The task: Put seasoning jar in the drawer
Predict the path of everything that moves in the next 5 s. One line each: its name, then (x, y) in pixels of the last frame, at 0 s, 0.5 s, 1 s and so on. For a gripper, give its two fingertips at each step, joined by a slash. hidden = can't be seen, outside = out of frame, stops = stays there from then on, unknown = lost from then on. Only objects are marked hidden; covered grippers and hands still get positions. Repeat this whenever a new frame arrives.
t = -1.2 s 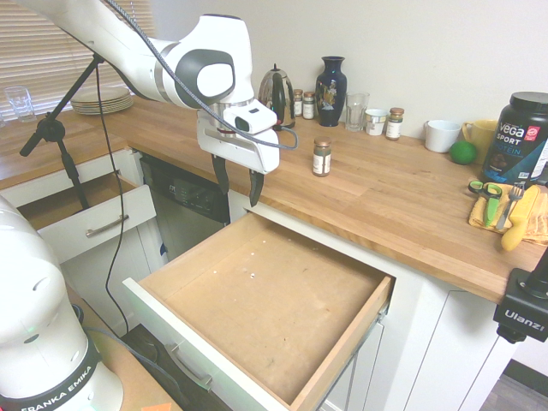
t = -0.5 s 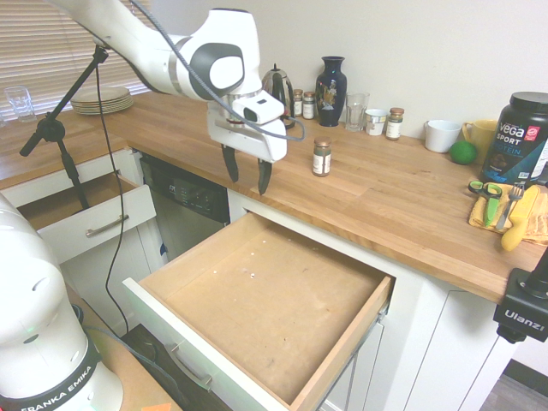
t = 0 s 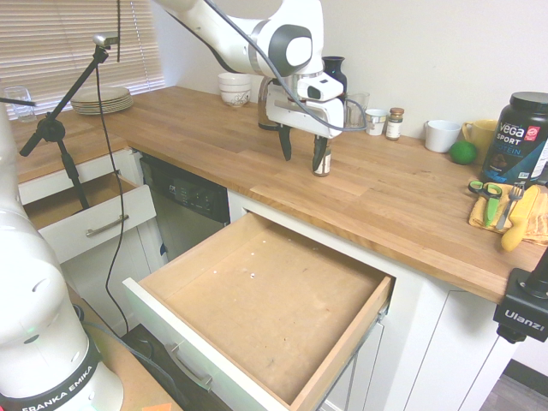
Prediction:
seasoning jar with brown lid: (322, 158) (322, 158) (322, 158) (322, 158) (323, 158) (321, 151) (316, 139) (304, 137) (279, 152) (259, 200) (268, 247)
gripper: (317, 167)/(292, 158) (329, 159)/(305, 151) (329, 164)/(307, 156) (333, 166)/(311, 158) (333, 168)/(314, 162) (329, 167)/(319, 163) (327, 153)/(317, 149) (310, 141)/(299, 137) (285, 165)/(274, 160) (266, 212)/(255, 206) (276, 258)/(265, 251)

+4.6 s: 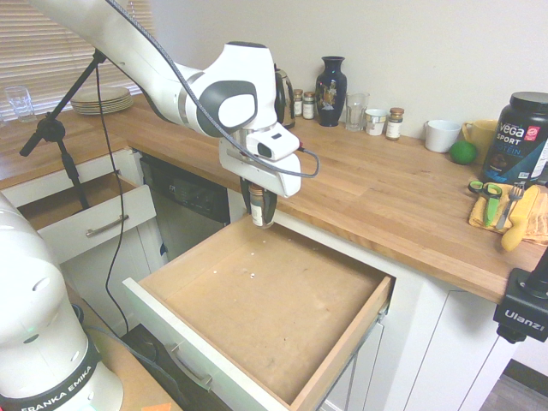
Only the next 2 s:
seasoning jar with brown lid: (261, 206) (270, 258) (266, 281) stops
gripper: (268, 218)/(256, 212) (275, 268)/(264, 261) (270, 289)/(260, 282) (267, 288)/(257, 280) (274, 278)/(257, 266)

